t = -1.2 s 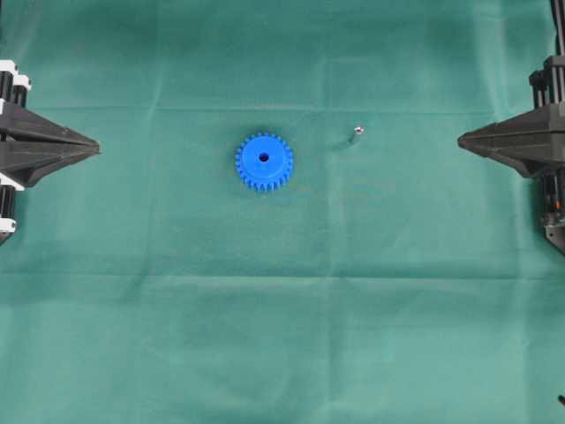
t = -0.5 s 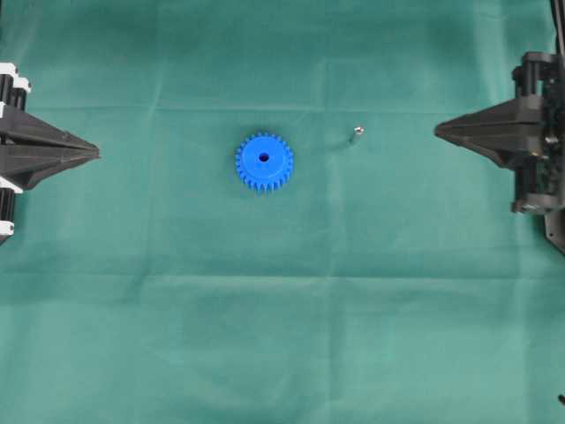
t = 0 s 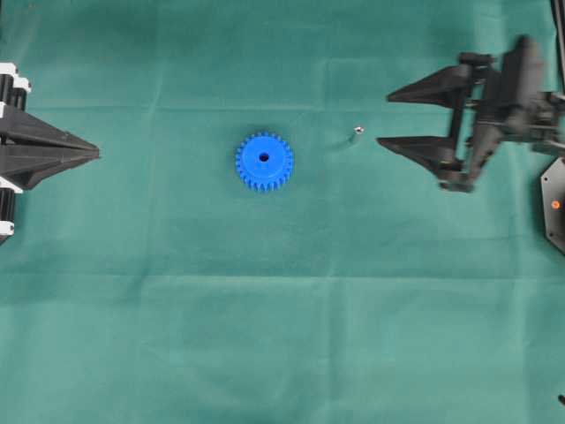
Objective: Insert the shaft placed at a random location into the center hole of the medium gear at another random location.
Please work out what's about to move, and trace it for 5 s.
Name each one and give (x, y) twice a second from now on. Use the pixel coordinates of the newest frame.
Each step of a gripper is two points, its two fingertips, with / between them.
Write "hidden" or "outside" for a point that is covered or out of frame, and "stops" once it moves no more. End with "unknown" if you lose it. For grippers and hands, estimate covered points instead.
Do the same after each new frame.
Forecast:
small metal shaft: (357, 135) (357, 135) (356, 136) (355, 136) (354, 130) (352, 118) (336, 123) (302, 138) (268, 154) (261, 150) (263, 145)
robot's right gripper: (371, 142)/(381, 92) (347, 146)/(359, 100) (346, 150)/(357, 108) (350, 133)/(352, 126) (347, 125)/(349, 118) (349, 114)/(351, 106) (326, 123)/(327, 115) (257, 146)/(258, 138) (252, 152)/(253, 144) (249, 151)/(250, 144) (253, 140)/(255, 132)

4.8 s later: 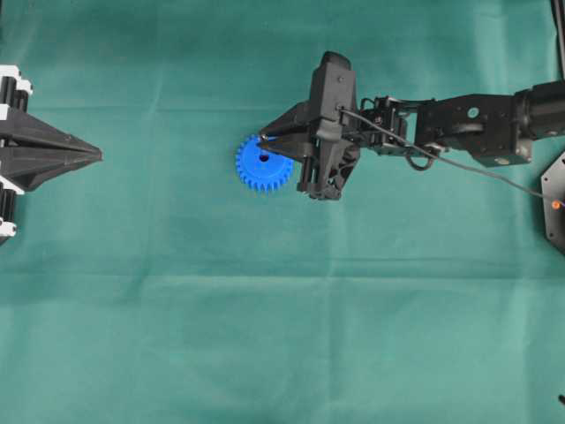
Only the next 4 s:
small metal shaft: (263, 144) (262, 147) (263, 148) (265, 147) (264, 149) (266, 154) stops
robot's right gripper: (253, 140)/(255, 132) (252, 143)/(254, 135) (254, 143)/(255, 136) (256, 143)/(257, 135) (255, 146)/(256, 139) (257, 152)/(258, 144) (255, 155)/(256, 147) (254, 160)/(257, 142) (248, 167)/(256, 119)

